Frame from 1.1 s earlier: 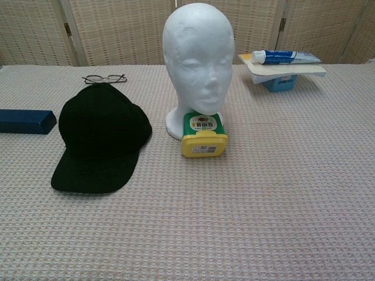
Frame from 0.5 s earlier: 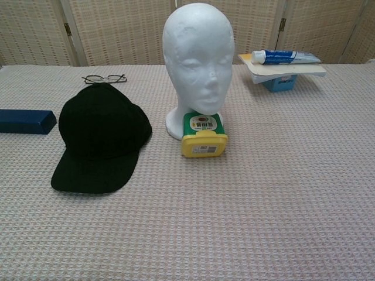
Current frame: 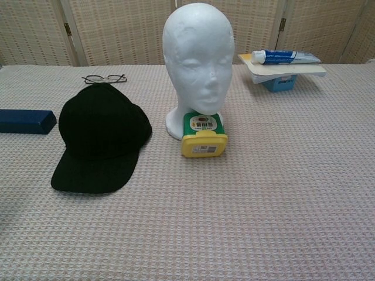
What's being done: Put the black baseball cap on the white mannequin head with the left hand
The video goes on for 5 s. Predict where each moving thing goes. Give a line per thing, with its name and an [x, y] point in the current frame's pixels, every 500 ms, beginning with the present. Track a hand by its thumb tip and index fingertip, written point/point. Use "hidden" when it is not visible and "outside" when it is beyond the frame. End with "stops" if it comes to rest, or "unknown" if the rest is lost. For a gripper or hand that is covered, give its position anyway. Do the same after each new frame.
black baseball cap: [101, 138] [101, 138] [101, 138] [101, 138] [101, 138] [100, 136] [98, 129] [86, 109] [59, 72] [28, 29] [21, 1]
left robot hand: outside [15, 221]/[37, 168] [48, 214]/[70, 167] [70, 208]/[85, 168] [78, 199]/[88, 170] [81, 184]/[84, 167] [81, 166]/[80, 158] [54, 141]/[49, 134] outside outside outside

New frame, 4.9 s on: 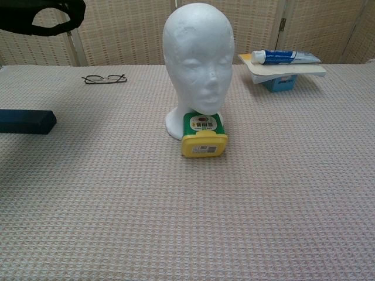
black baseball cap: [21, 1] hidden hidden hidden hidden hidden [197, 2] [200, 20] [200, 33] [198, 37] [198, 37]
left robot hand: outside outside outside outside outside outside [157, 0]/[156, 0] [164, 13]/[162, 5] [159, 31]/[164, 7] [129, 45]/[142, 13] [75, 65]/[82, 16]

